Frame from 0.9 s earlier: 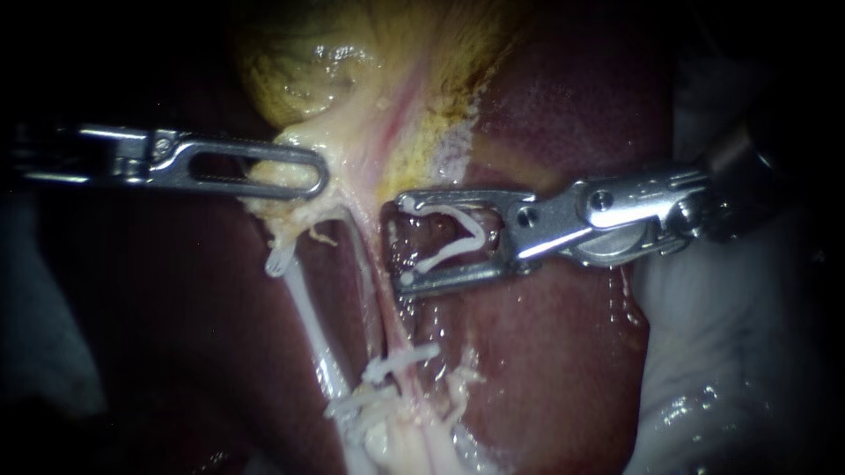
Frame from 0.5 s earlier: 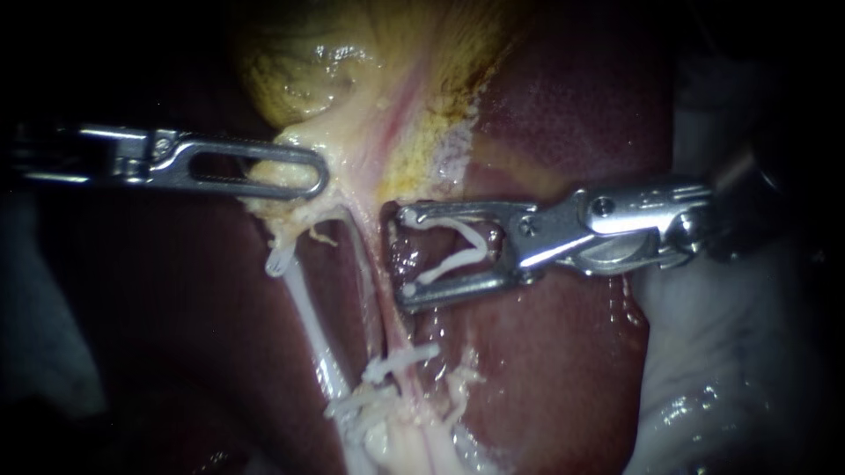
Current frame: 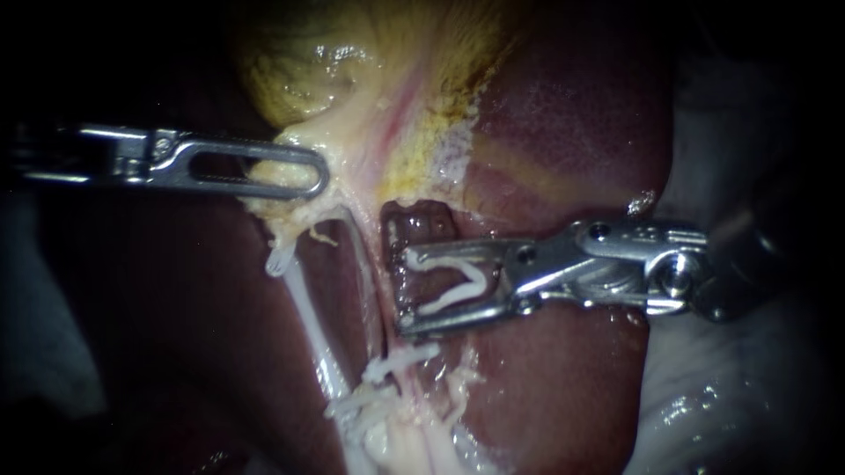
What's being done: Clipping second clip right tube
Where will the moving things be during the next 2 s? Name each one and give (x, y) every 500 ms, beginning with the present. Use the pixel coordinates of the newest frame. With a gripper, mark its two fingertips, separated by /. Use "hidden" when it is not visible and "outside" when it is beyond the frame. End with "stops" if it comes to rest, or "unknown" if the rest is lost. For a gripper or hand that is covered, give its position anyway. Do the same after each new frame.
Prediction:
white surgical clip: (446, 282) (424, 321) (414, 330) (404, 339) (396, 347)
right gripper: (405, 257)/(399, 327) (396, 296)/(376, 359) (383, 313)/(369, 362) (370, 331)/(361, 365) (359, 346)/(355, 367)

